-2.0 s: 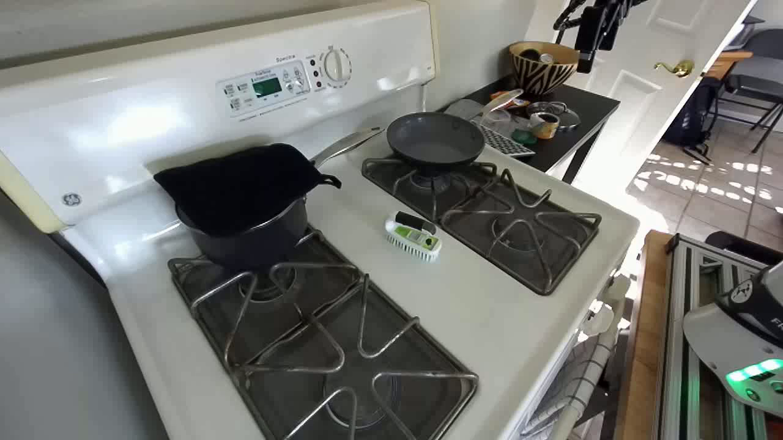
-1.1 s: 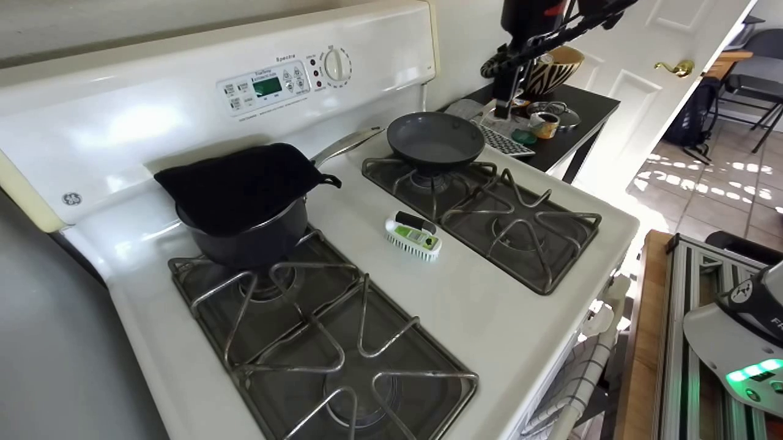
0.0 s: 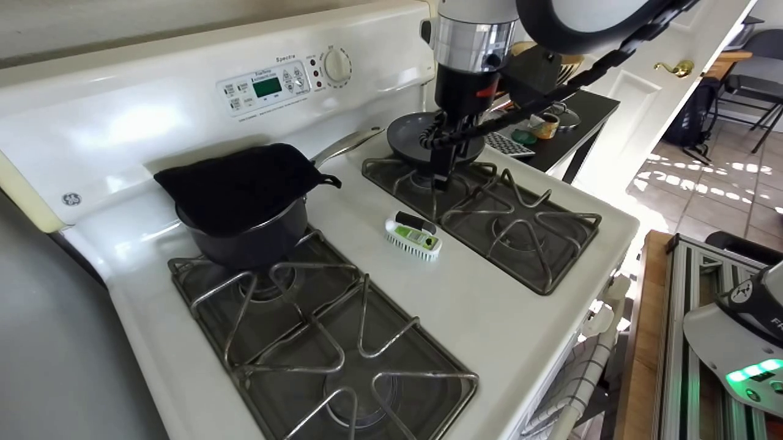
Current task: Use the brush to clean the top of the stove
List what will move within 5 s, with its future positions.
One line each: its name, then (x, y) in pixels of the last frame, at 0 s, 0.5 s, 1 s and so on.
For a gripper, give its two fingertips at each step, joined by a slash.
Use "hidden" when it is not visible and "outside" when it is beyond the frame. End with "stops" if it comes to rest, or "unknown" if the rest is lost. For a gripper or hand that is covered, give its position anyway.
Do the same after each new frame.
white and green scrub brush: (414, 237) (414, 237) (414, 237) (413, 237) (412, 238) (416, 215) (428, 166) (438, 119) (441, 109) (448, 67) (462, 10)
gripper: (459, 157)/(443, 188) (445, 176)/(429, 209) (430, 192)/(413, 224) (419, 208)/(404, 237) (408, 224)/(403, 232) (405, 221)/(402, 227) (419, 186)/(416, 191) (436, 96)/(433, 101) (437, 95)/(433, 100) (449, 49)/(444, 53) outside

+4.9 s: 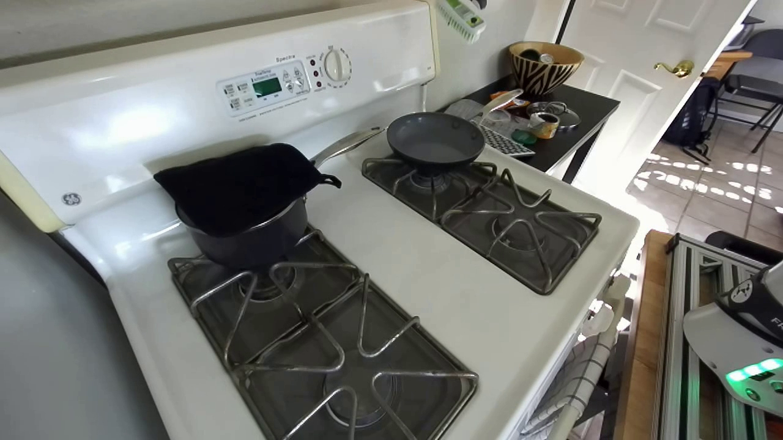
white and green scrub brush: (460, 12) (467, 5) (468, 1) (458, 0) (447, 0) (438, 1) (431, 2) (428, 2) (424, 3) (414, 4) (400, 4)

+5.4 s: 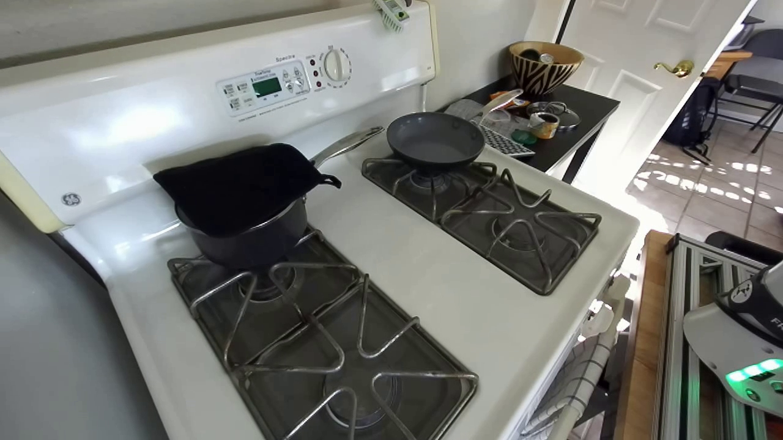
white and green scrub brush: (389, 5) (371, 8) (352, 11) (332, 13) (318, 10) hidden hidden hidden hidden hidden hidden

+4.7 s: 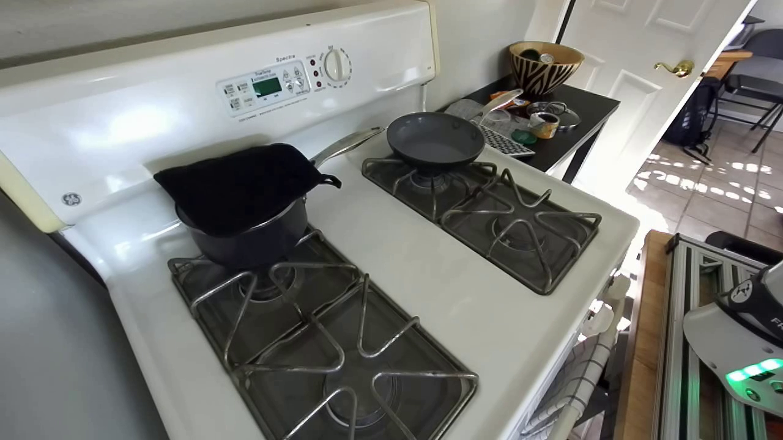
white and green scrub brush: hidden (451, 0) (443, 0) (432, 3) (423, 4) (402, 5) (383, 8) (362, 11) (334, 16) (306, 20) (282, 23)
gripper: outside outside outside outside outside outside outside outside outside/(331, 1) (308, 4)/(302, 5) (282, 3)/(276, 4)

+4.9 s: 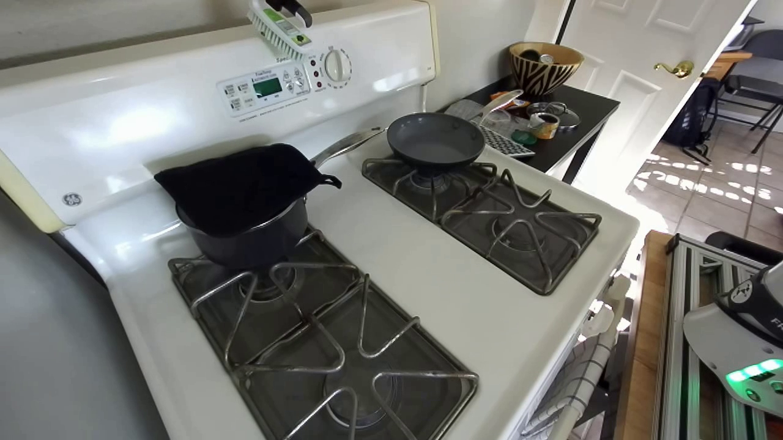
white and green scrub brush: (281, 24) (299, 12) (339, 11) (365, 26) (365, 44) (374, 79) (411, 137) (432, 161) (437, 192) (426, 217) (415, 235)
gripper: (283, 5)/(277, 7) outside outside outside outside (367, 55)/(359, 57) (408, 117)/(401, 122) (430, 143)/(424, 148) (435, 168)/(430, 173) (421, 200)/(416, 205) (410, 218)/(405, 223)

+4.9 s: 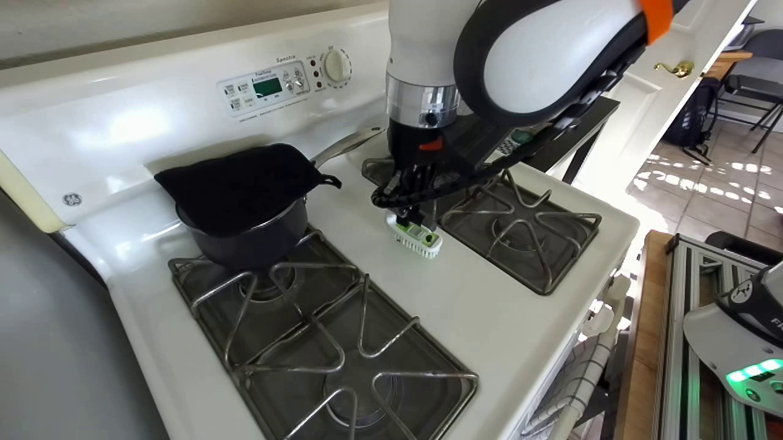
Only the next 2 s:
gripper: (411, 216)/(406, 221) (410, 223)/(402, 231) (416, 206)/(391, 234) (427, 160)/(396, 192) (441, 103)/(405, 134)

